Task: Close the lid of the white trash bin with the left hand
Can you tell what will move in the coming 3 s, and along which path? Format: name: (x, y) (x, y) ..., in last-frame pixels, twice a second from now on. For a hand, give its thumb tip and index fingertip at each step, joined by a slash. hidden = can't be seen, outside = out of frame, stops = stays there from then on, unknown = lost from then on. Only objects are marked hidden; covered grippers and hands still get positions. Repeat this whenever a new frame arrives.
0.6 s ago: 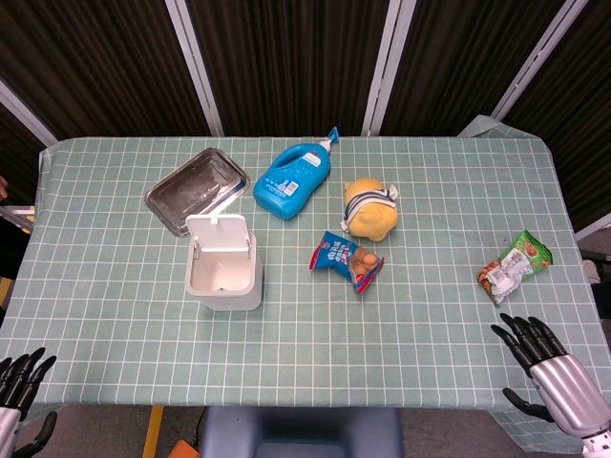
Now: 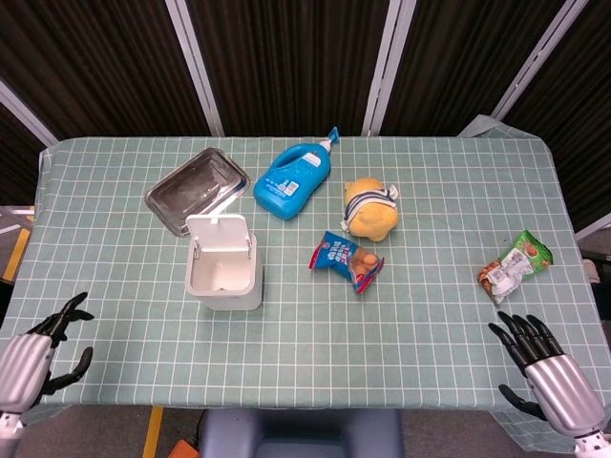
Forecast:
white trash bin lid: (219, 233) (219, 233) (219, 233) (219, 238) (220, 261) stops
left hand: (90, 348)/(86, 294) (133, 257)/(134, 217) (208, 235)/(215, 199) (211, 252)/(222, 223) (200, 294)/(216, 268) (197, 304)/(215, 272) (193, 304)/(212, 264)
right hand: (499, 386)/(489, 324) (492, 377)/(478, 318) (496, 366)/(485, 307) (498, 369)/(487, 310) (494, 375)/(481, 315) stops

